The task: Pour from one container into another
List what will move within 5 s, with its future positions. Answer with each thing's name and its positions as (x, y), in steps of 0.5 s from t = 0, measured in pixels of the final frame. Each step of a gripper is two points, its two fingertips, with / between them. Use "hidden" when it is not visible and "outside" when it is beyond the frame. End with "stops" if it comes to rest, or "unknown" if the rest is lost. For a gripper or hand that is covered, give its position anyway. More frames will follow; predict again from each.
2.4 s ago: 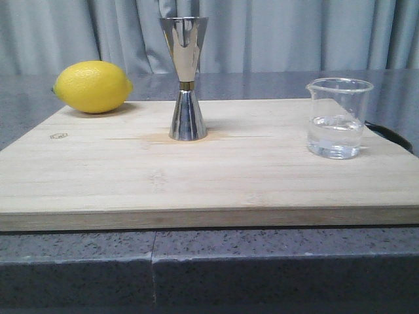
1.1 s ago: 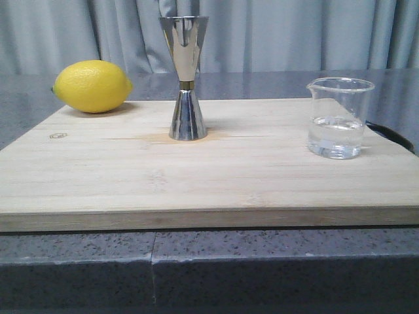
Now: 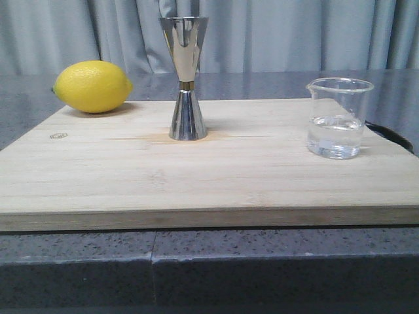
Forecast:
steel double-cone jigger: (186, 78) (186, 78) (186, 78) (186, 78) (186, 78) (186, 78) (186, 78) (186, 78) (186, 78) (187, 76) (191, 61)
robot's left gripper: outside outside outside outside outside outside (82, 45)/(90, 40) (157, 70)/(171, 76) (194, 83)/(210, 90) (209, 72)/(217, 76) (217, 49)/(223, 50)

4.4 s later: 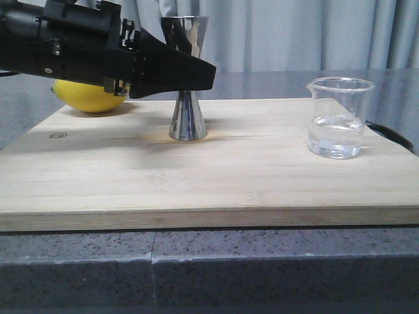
steel double-cone jigger: (186, 78) (190, 64) (193, 52) stops
small clear glass beaker: (338, 118) (338, 118) (338, 118) (338, 118) (338, 118) (338, 118) (338, 118) (338, 118) (338, 118) (345, 117) (320, 45)
robot's left gripper: (207, 73)/(218, 78) (216, 57)/(221, 59) (219, 42)/(224, 41) stops
robot's right gripper: outside outside outside outside outside outside (366, 77)/outside (329, 112)/(388, 91) (298, 132)/(355, 111) (310, 127)/(341, 115) (302, 62)/(335, 55)

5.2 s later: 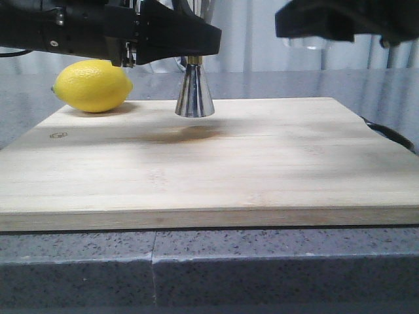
small clear glass beaker: (309, 14) hidden hidden hidden hidden hidden hidden hidden hidden hidden (365, 1)
robot's right gripper: (284, 14)/(316, 9) outside outside outside outside outside outside outside outside outside outside

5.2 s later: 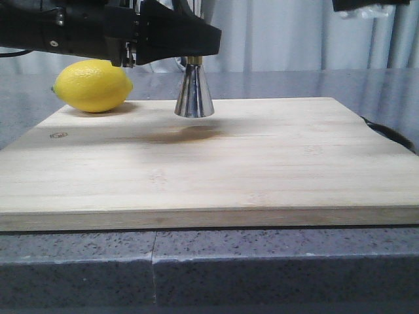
steel double-cone jigger: (194, 52) (194, 52) (194, 52) (194, 52) (194, 52) (194, 52) (194, 52) (194, 59) (195, 73) (195, 78) (195, 78)
small clear glass beaker: (365, 1) (340, 60) (321, 80) (313, 95) stops
robot's left gripper: (219, 42)/(224, 41) (219, 42)/(224, 41) (219, 42)/(224, 41) (219, 42)/(224, 41) (219, 42)/(224, 41) (219, 42)/(224, 41) (219, 42)/(224, 41) (219, 43)/(225, 42) (220, 73)/(226, 74) (218, 72)/(228, 73) (159, 44)/(171, 47)
robot's right gripper: outside (316, 70)/(346, 65) (292, 98)/(319, 92) (284, 103)/(320, 95) (347, 103)/(398, 90) outside outside outside outside outside outside

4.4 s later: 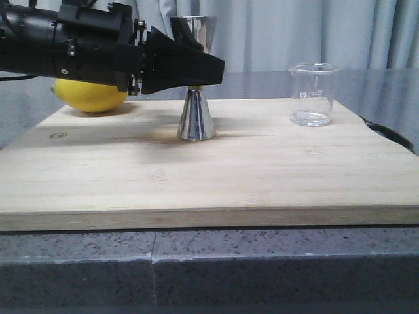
robot's left gripper: (219, 72)/(228, 73) (171, 50)/(183, 54) outside outside outside outside outside stops

